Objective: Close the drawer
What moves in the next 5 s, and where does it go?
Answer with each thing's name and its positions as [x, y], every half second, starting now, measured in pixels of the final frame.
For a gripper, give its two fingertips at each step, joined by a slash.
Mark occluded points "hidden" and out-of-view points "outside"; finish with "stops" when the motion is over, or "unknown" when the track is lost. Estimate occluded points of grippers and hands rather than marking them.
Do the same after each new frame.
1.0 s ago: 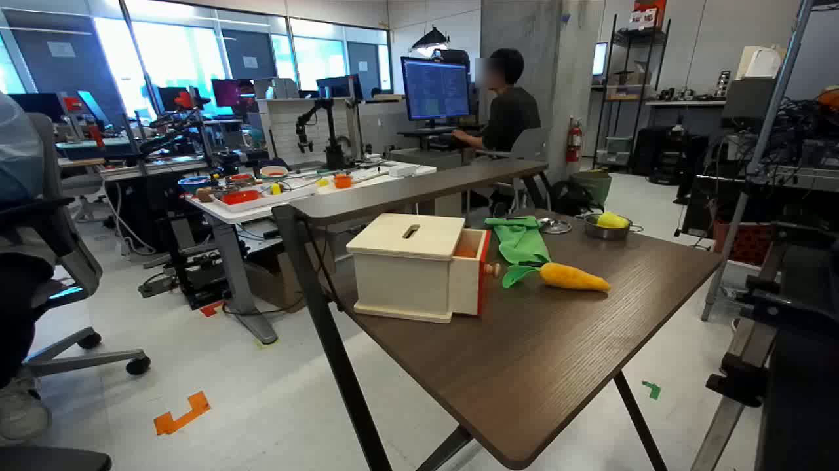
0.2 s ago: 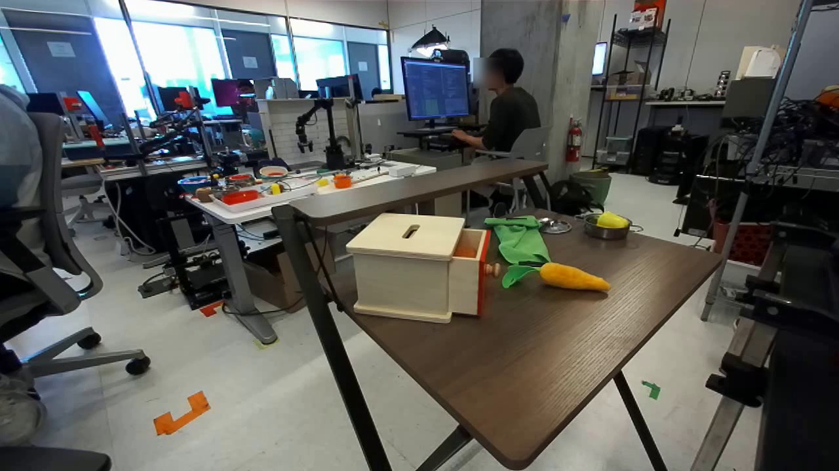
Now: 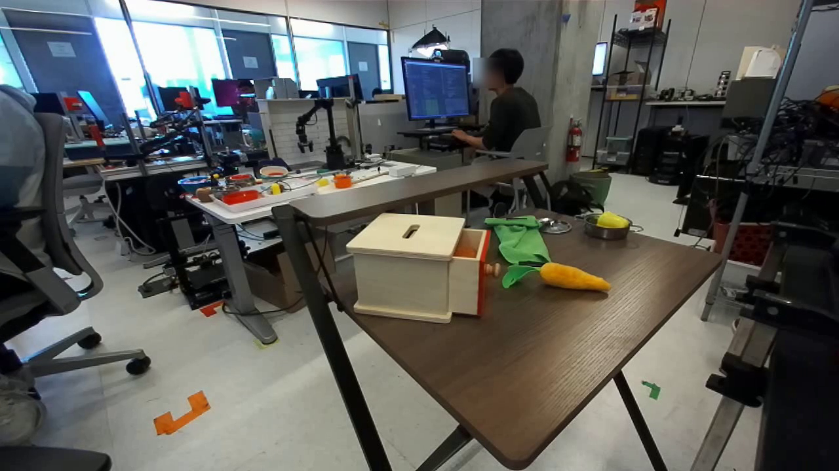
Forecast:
wooden drawer with red front: [446, 271] [446, 271] [446, 271] [446, 271] [446, 271] [446, 271] [446, 271] [438, 271] [429, 271] [418, 270] [416, 270]
gripper: outside [607, 95]/[603, 102] [576, 175]/[579, 188] [588, 234]/[590, 252] [563, 250]/[561, 270] [538, 261]/[537, 285] [510, 256]/[508, 282] [494, 254]/[492, 280] [481, 251]/[477, 278] [471, 246]/[465, 271] [470, 245]/[463, 270]

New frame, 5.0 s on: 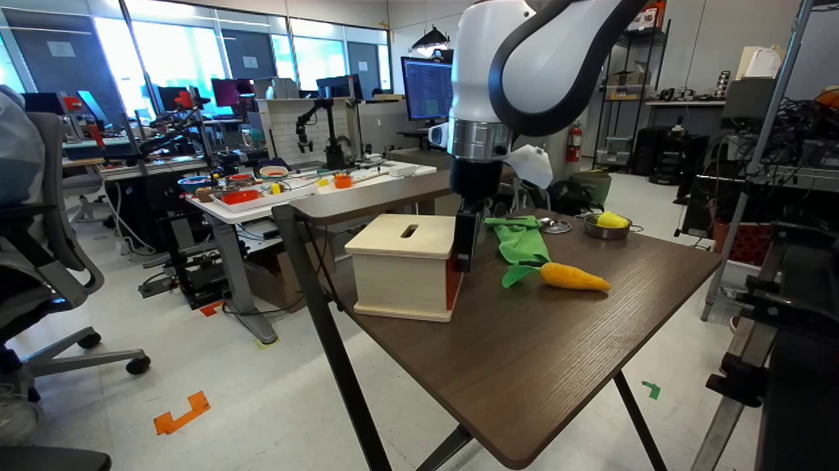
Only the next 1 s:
gripper: [470, 245]/[463, 270] [483, 249]/[477, 274] [507, 215]/[501, 238]

